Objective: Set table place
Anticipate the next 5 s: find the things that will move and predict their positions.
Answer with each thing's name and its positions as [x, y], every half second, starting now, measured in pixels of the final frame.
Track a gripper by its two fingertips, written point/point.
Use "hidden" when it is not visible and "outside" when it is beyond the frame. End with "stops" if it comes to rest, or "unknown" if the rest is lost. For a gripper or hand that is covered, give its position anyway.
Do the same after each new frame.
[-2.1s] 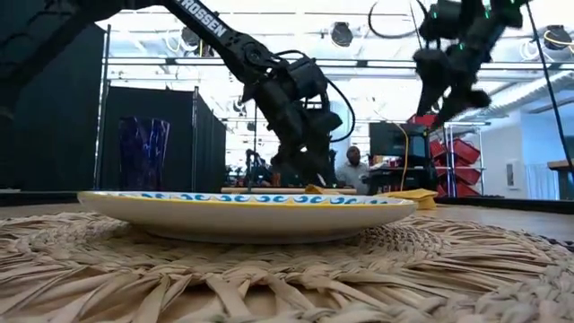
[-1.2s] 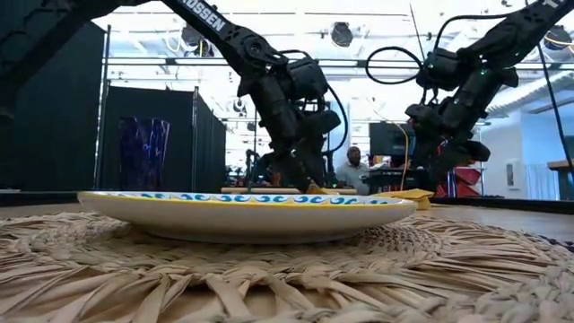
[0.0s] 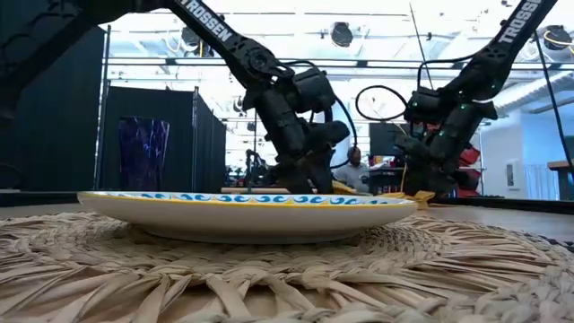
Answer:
yellow cloth napkin: [378, 196] [381, 197] [378, 197] [378, 197] [378, 198] [377, 195] [372, 174] [341, 157] [284, 144] [216, 130] [151, 120]
left gripper: [313, 199]/[331, 196] [323, 197]/[340, 193] [316, 189]/[336, 184] [321, 189]/[335, 184] [316, 200]/[332, 198] [327, 198]/[333, 196] [336, 160]/[339, 157] [295, 140]/[298, 137] [235, 125]/[239, 122] [170, 101]/[175, 98] [88, 90]/[94, 88]
right gripper: [409, 196]/[436, 198] [418, 198]/[425, 198] [418, 198]/[425, 198] [418, 198]/[425, 198] [417, 198]/[424, 198] [414, 195]/[421, 195] [397, 170]/[402, 172] [380, 147]/[385, 151] [335, 130]/[340, 134] [271, 120]/[276, 123] [234, 120]/[240, 124]

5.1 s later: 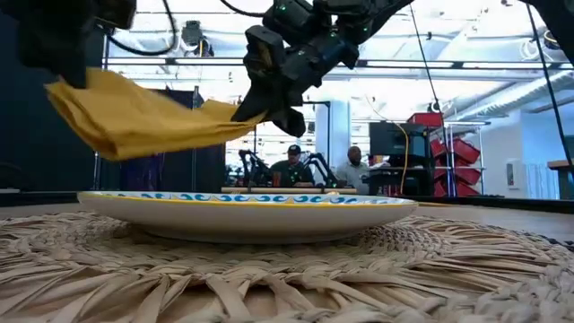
yellow cloth napkin: [143, 119] [117, 128] [87, 134] [58, 139] [48, 162] [40, 181] [40, 191] [41, 196] [41, 198] stops
left gripper: [79, 89]/[85, 87] [49, 93]/[56, 92] outside outside outside outside outside outside outside outside [195, 40]/[205, 27]
right gripper: [231, 120]/[236, 124] [213, 119]/[219, 124] [184, 127]/[191, 131] [155, 134]/[163, 139] [157, 126]/[169, 145] [175, 111]/[189, 138] [252, 63]/[258, 82] [287, 16]/[292, 35] [331, 12]/[337, 23] [375, 7]/[381, 11] [412, 8]/[418, 8]

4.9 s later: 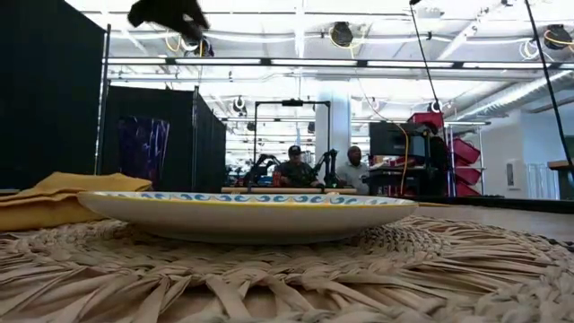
left gripper: [199, 41]/[209, 27] [180, 34]/[191, 26] [200, 55]/[211, 49] [245, 95]/[256, 88] [258, 112]/[269, 105] [250, 116]/[260, 110] [244, 128]/[255, 124] [237, 141]/[250, 137] [225, 156]/[235, 153] [214, 175]/[224, 173] [208, 194]/[220, 191]
right gripper: [410, 4]/[416, 2] [423, 27]/[427, 35] [398, 64]/[404, 78] [348, 110]/[357, 127] [357, 147]/[366, 158] [394, 171]/[402, 173] stops

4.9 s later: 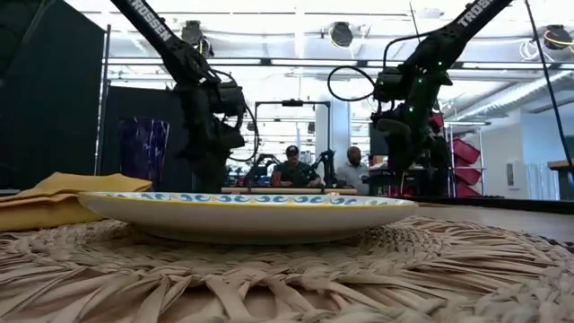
gold fork with green handle: hidden hidden hidden hidden hidden hidden hidden hidden hidden [247, 109] [207, 34]
left gripper: [208, 193]/[220, 190] [207, 198]/[220, 195] [208, 200]/[220, 198] [208, 199]/[221, 196] [210, 195]/[222, 193] [212, 195]/[223, 192] [212, 199]/[222, 196] [212, 202]/[218, 200] [216, 191]/[221, 189] [238, 130]/[242, 127] [211, 42]/[217, 39]

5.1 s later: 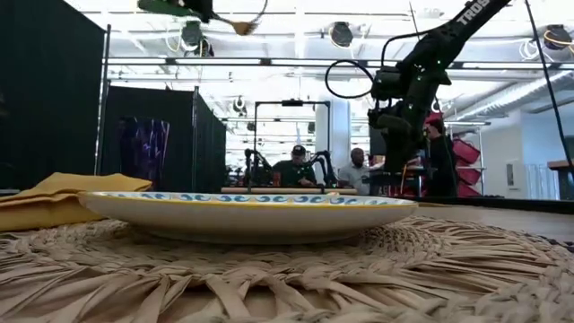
gold fork with green handle: [197, 15] [161, 7] [62, 93] [19, 166] [16, 193] stops
left gripper: [204, 23]/[209, 21] outside [0, 127]/[7, 124] outside outside outside outside [186, 17]/[196, 6] [218, 28]/[226, 24] [216, 29]/[220, 15] [205, 41]/[210, 30]
right gripper: [386, 174]/[394, 177] [382, 171]/[390, 174] [379, 170]/[386, 173] [377, 170]/[384, 172] [377, 170]/[384, 172] [377, 170]/[384, 172] [373, 167]/[380, 171] [366, 163]/[374, 170] [315, 127]/[322, 139] [326, 121]/[335, 133] [382, 122]/[398, 127]

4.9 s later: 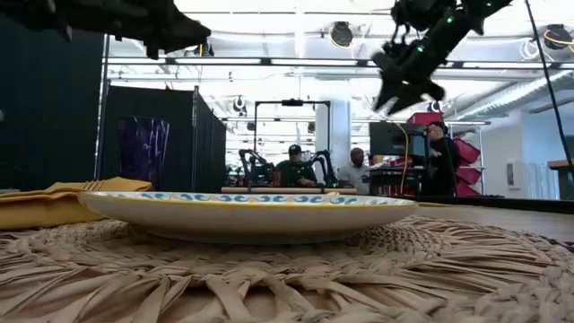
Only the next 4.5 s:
left gripper: [205, 42]/[211, 31] [205, 36]/[208, 23] [203, 32]/[206, 20] [203, 34]/[206, 21] [204, 35]/[206, 23] [204, 34]/[206, 23] [203, 32]/[205, 19] [200, 27]/[201, 13] [197, 21]/[197, 8] [193, 15]/[193, 3]
right gripper: [374, 110]/[387, 115] [412, 169]/[439, 175] [412, 191]/[434, 192] [408, 196]/[427, 197] [405, 201]/[419, 202] [404, 202]/[416, 203] [405, 202]/[416, 203] [408, 202]/[418, 203] [414, 202]/[422, 203] [419, 203]/[425, 203]

